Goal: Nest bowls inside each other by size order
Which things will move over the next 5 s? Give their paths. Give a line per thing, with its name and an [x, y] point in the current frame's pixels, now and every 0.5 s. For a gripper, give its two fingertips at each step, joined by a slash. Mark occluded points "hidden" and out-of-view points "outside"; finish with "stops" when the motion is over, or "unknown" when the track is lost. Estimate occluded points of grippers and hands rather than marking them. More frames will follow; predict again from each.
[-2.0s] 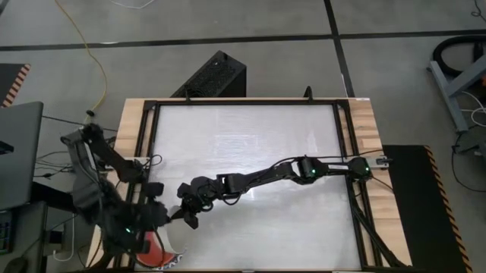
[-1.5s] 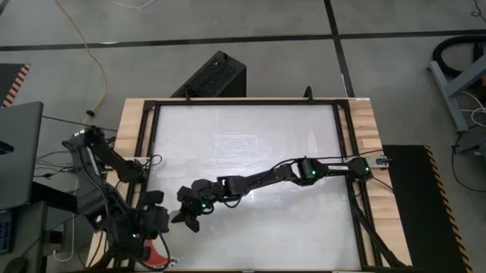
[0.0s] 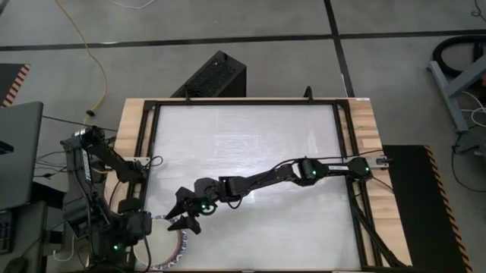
robot's left gripper: [141, 240]/[141, 240] [153, 237]/[153, 237] [166, 231]/[166, 231] [167, 230]/[167, 230] [168, 228]/[168, 228] [168, 228]/[168, 228] [163, 205]/[163, 205] [147, 166]/[147, 166] [141, 149]/[141, 149] [110, 146]/[110, 146] [105, 149]/[105, 149]
robot's right gripper: [168, 232]/[165, 220] [167, 226]/[163, 213] [169, 240]/[163, 226] [172, 248]/[167, 237] [174, 247]/[169, 236] [176, 247]/[171, 236] [170, 220]/[166, 207] [209, 169]/[204, 155] [294, 130]/[287, 116] [343, 126]/[336, 111] [361, 126]/[355, 111]

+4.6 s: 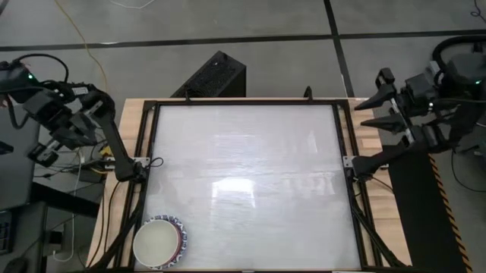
robot's left gripper: [99, 147]/[99, 147] [110, 149]/[110, 149] [126, 145]/[126, 145] [141, 149]/[141, 149] [158, 172]/[158, 172] [169, 177]/[169, 177] [173, 171]/[173, 171] [175, 170]/[175, 170] [169, 190]/[169, 190] [172, 197]/[172, 197] [179, 192]/[179, 192]
robot's right gripper: [346, 126]/[340, 111] [363, 128]/[357, 114] [359, 139]/[353, 128] [346, 145]/[341, 135] [325, 158]/[321, 148] [311, 168]/[307, 158] [306, 165]/[305, 156] stops

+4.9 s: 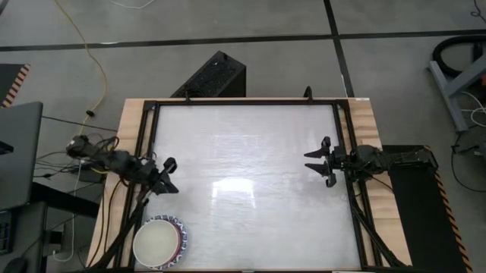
robot's left gripper: [177, 193]/[177, 193] [185, 185]/[185, 185] [189, 176]/[189, 176] [190, 170]/[190, 170] stops

